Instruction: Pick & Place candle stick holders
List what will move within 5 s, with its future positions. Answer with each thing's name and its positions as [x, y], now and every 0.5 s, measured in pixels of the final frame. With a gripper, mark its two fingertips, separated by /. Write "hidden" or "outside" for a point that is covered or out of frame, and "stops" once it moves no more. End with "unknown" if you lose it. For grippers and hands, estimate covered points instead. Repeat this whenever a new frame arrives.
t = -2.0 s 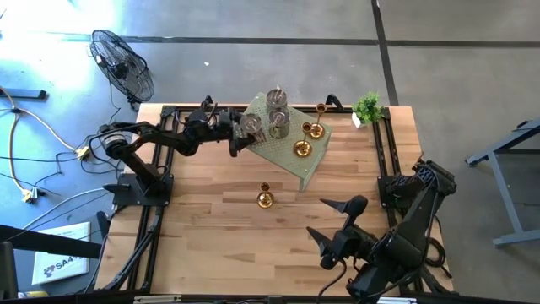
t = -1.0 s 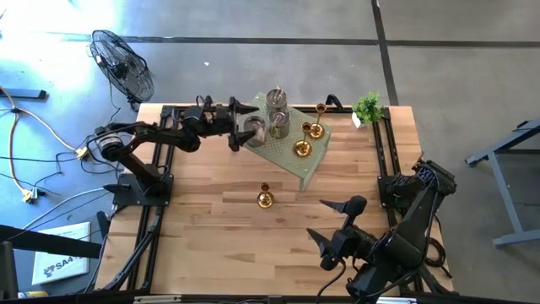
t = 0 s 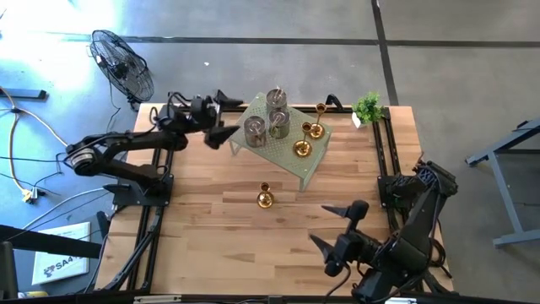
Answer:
gold candlestick holder: [265, 196] [265, 196] [265, 196] [265, 196] [265, 196] [265, 196] [265, 196] [265, 196] [265, 196] [265, 192] [271, 174]
robot's left gripper: [243, 101]/[240, 124] [241, 155]/[220, 169] [251, 176]/[232, 192] [260, 180]/[252, 202] [261, 178]/[255, 200] [269, 183]/[262, 204] [271, 176]/[266, 199] [273, 176]/[269, 199] [273, 179]/[269, 195] [272, 184]/[270, 190] [278, 190]/[276, 196]

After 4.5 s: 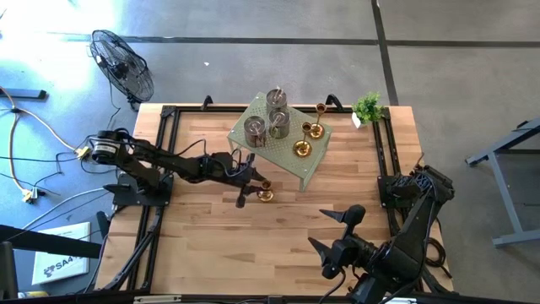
gold candlestick holder: [265, 192] [271, 174] [277, 157] [281, 147] [284, 149] stops
robot's left gripper: [272, 184]/[270, 190] [278, 190]/[276, 196] [282, 167]/[281, 173] [287, 135]/[286, 141] [293, 135]/[292, 141] [292, 132]/[291, 146] [291, 127]/[291, 142] [279, 113]/[279, 130] [255, 118]/[256, 133] [235, 124]/[235, 125] [190, 127]/[190, 127]
robot's right gripper: [309, 236]/[320, 210] [309, 238]/[320, 211] [310, 239]/[320, 212] [310, 239]/[320, 212] [310, 239]/[320, 213] [311, 239]/[320, 213] [311, 240]/[320, 213] [310, 240]/[319, 213] [303, 227]/[314, 201] [301, 203]/[305, 191] [347, 149]/[347, 149]

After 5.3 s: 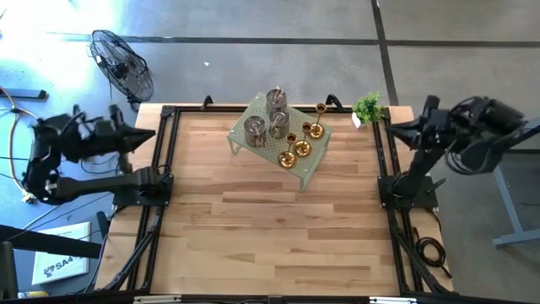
robot's left gripper: [160, 130]/[160, 130] [171, 156]/[171, 157] [202, 170]/[202, 170] [209, 180]/[209, 180] [210, 183]/[210, 183] [211, 182]/[211, 182] [212, 182]/[212, 182] [212, 182]/[212, 182] [215, 168]/[215, 168] [216, 160]/[216, 160] [217, 163]/[217, 163]
robot's right gripper: [383, 133]/[383, 133] [364, 175]/[364, 175] [355, 200]/[355, 200] [348, 204]/[348, 204] [341, 195]/[341, 195] [339, 196]/[339, 196] [345, 189]/[345, 189] [346, 196]/[346, 196] stops

